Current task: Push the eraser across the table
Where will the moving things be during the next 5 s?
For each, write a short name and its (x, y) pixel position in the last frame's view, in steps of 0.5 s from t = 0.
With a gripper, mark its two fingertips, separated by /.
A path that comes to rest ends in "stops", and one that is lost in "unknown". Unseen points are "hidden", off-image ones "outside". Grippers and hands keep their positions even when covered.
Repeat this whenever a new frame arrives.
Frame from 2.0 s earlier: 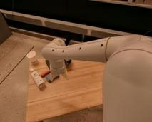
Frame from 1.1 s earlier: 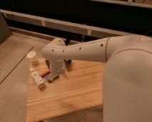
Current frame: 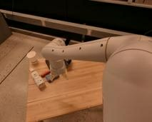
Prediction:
robot's right gripper: (53, 81)/(68, 79) (50, 68)/(65, 66) (50, 65)/(64, 62) (52, 65)/(63, 62) (54, 63)/(57, 61) (55, 63)/(58, 62) (55, 66)/(58, 65) (54, 64)/(57, 62) (47, 60)/(49, 59) (35, 55)/(36, 53) (34, 56)/(36, 54)

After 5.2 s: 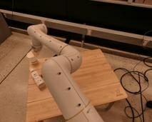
black eraser: (49, 64) (50, 64) (50, 64) (51, 65) (51, 65) (51, 65) (52, 65) (52, 65) (53, 65) stops
robot's right gripper: (37, 59)/(38, 57) (40, 61)/(42, 60) (45, 64)/(47, 63) (47, 66)/(49, 65) (47, 67)/(49, 65) (47, 66)/(49, 65) (49, 68)/(51, 66) (49, 65)/(50, 63) (49, 63)/(50, 61) (50, 63)/(51, 61) (50, 63)/(51, 61)

